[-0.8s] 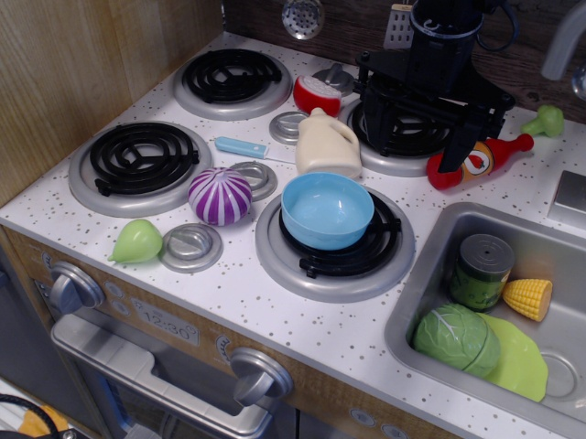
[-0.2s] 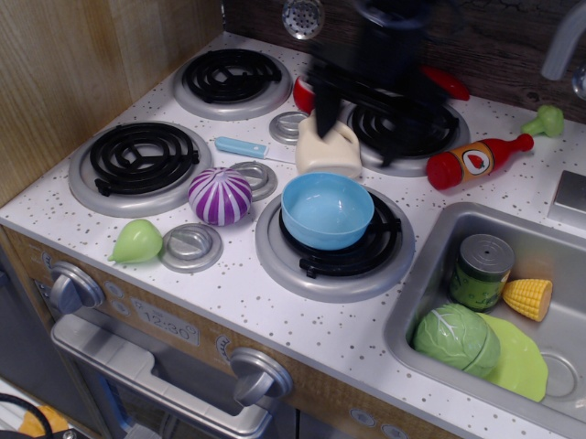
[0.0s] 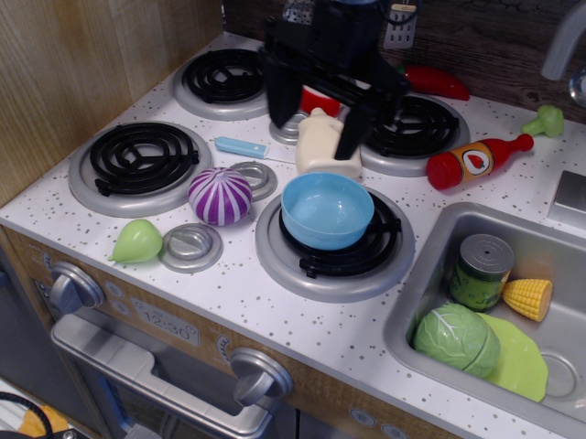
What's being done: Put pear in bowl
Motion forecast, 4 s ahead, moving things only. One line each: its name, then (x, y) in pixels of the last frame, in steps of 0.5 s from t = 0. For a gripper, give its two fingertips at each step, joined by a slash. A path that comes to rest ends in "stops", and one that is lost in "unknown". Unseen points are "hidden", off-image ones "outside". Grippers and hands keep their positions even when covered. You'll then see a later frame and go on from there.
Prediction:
green toy pear: (136, 242) (136, 242) (136, 242) (136, 242) (136, 243) (135, 245) (204, 172) (283, 148) (331, 188)
black robot gripper: (278, 128)/(342, 160) (172, 168)/(224, 209) (122, 211)/(168, 252) (115, 221)/(158, 260) (112, 231)/(151, 268) (113, 243)/(149, 273) (182, 176)/(224, 204) (259, 154)/(305, 180) (304, 164)/(356, 192)

